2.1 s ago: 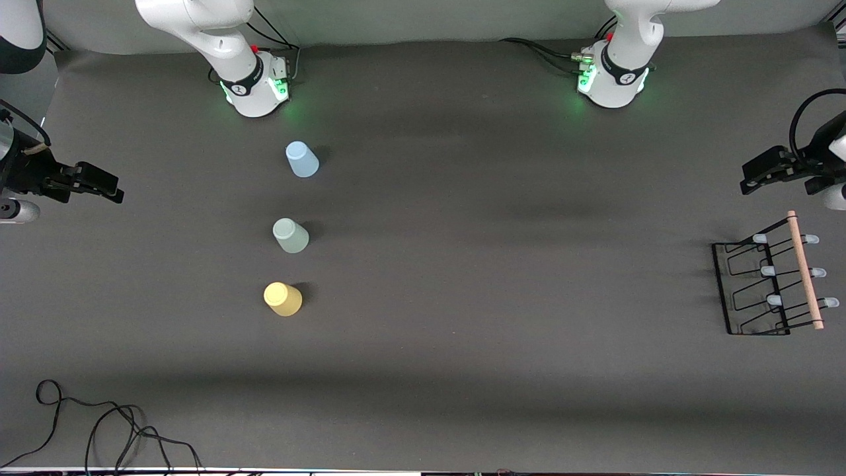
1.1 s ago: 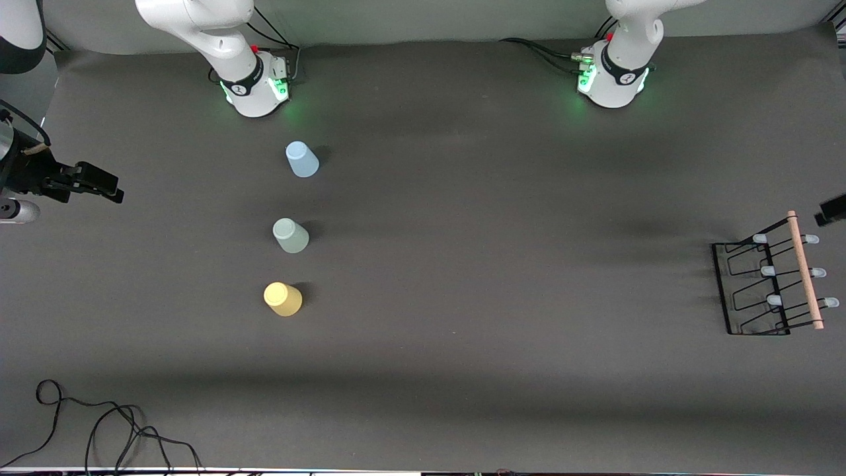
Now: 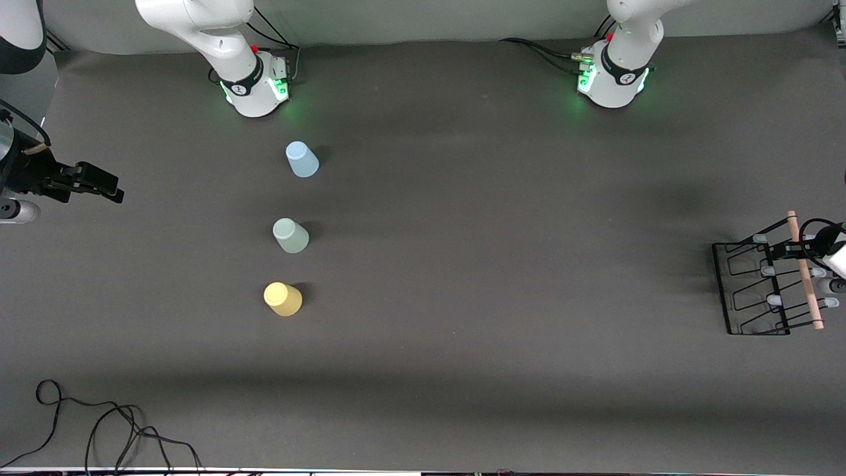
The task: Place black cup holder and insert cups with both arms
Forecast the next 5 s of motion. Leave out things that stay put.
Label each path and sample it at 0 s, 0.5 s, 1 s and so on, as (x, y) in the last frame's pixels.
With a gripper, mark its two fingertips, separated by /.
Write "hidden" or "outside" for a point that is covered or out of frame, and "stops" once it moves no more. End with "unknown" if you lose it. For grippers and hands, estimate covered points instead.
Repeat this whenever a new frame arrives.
black cup holder with wooden handle: (772, 278) (728, 266) (683, 254) (639, 242) (533, 219) (465, 220) (443, 218) (425, 216) stops
robot's left gripper: (775, 255)/(798, 255) (804, 248)/(812, 248) (773, 228)/(781, 229) (648, 213)/(656, 212) (535, 185)/(543, 185) (458, 195)/(464, 194) (433, 191)/(440, 190) (416, 187)/(423, 187) (411, 191)/(422, 191) (414, 203)/(451, 200) (511, 215)/(556, 206)
robot's right gripper: (71, 198)/(120, 198) (71, 197)/(120, 198) (70, 197)/(119, 198) (69, 197)/(118, 198) (68, 197)/(117, 198) (68, 197)/(117, 198) (67, 197)/(117, 198) (83, 196)/(130, 198) (147, 203)/(191, 209) (217, 215)/(254, 221) (244, 220)/(276, 227)

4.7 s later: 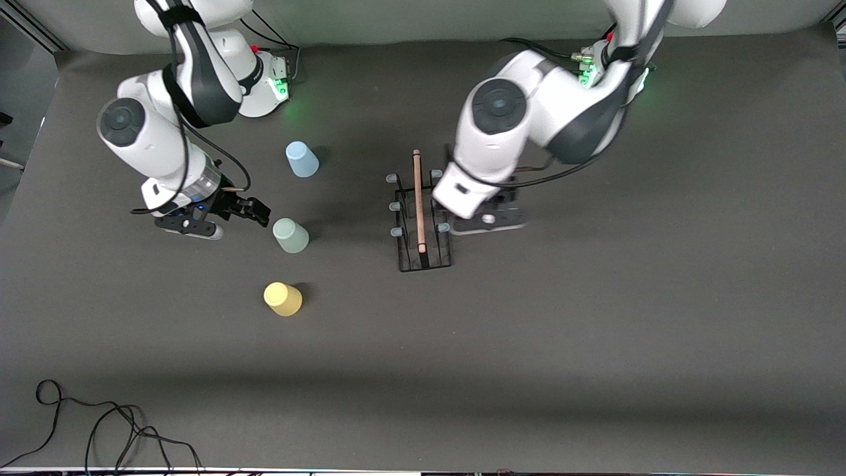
pale green cup: (291, 235) (291, 235) (290, 235) (297, 234) (313, 218) (360, 187) (380, 182) (388, 186) stops
robot's left gripper: (451, 211)/(493, 206) (561, 211)/(608, 204) (689, 194)/(740, 190) (716, 189)/(770, 186) (726, 202)/(780, 198) (739, 197)/(795, 192) (735, 211)/(790, 207) (734, 203)/(791, 201) (724, 204)/(779, 202) stops
robot's right gripper: (229, 217)/(264, 223) (260, 221)/(290, 229) (272, 226)/(299, 235) (282, 231)/(303, 237) (290, 212)/(313, 219) (354, 175)/(378, 184) (376, 169)/(400, 178) (377, 172)/(407, 185) (339, 195)/(373, 206) (257, 246)/(293, 250) (253, 283)/(287, 288)

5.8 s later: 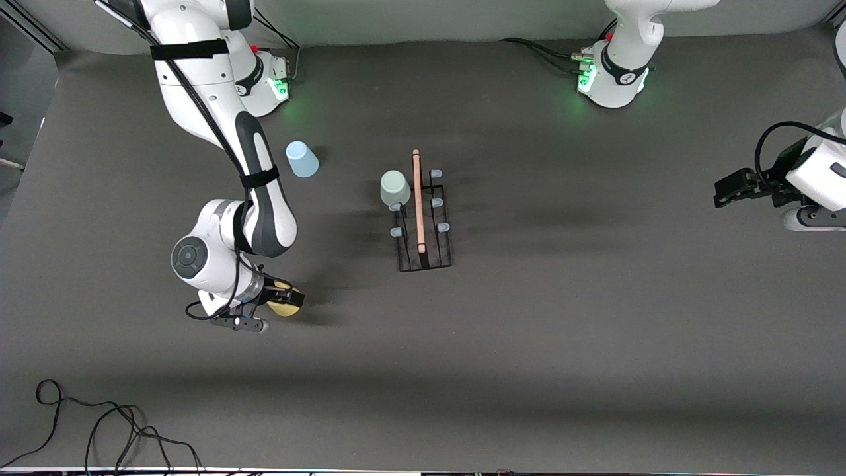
yellow cup: (283, 299) (284, 289) (285, 280) (363, 237) (390, 230) (395, 234) stops
robot's right gripper: (265, 298)/(297, 303) (273, 300)/(297, 303) (269, 281)/(294, 287) (351, 232)/(376, 243) (377, 224)/(401, 236) (374, 228)/(404, 243) (319, 221)/(357, 236) (170, 189)/(216, 195) (118, 188)/(168, 192) stops

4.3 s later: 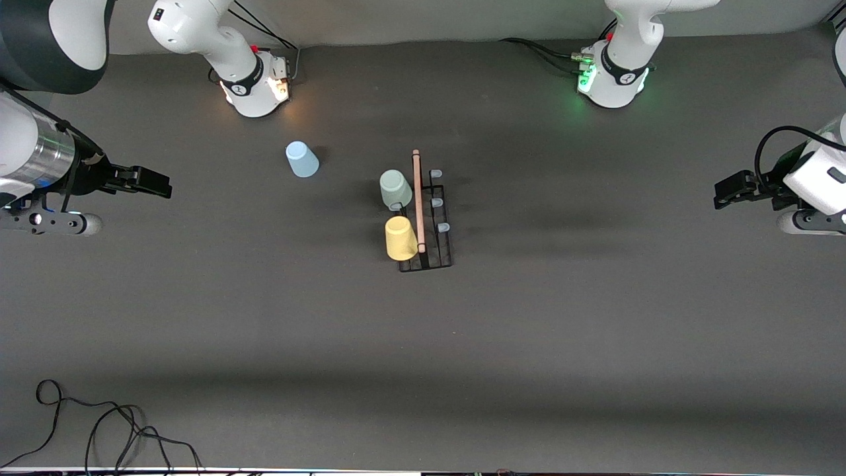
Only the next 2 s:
robot's right gripper: (117, 188)/(168, 192) (116, 184)/(167, 189) (105, 189)/(157, 189) (98, 188)/(148, 185) (97, 188)/(146, 185)

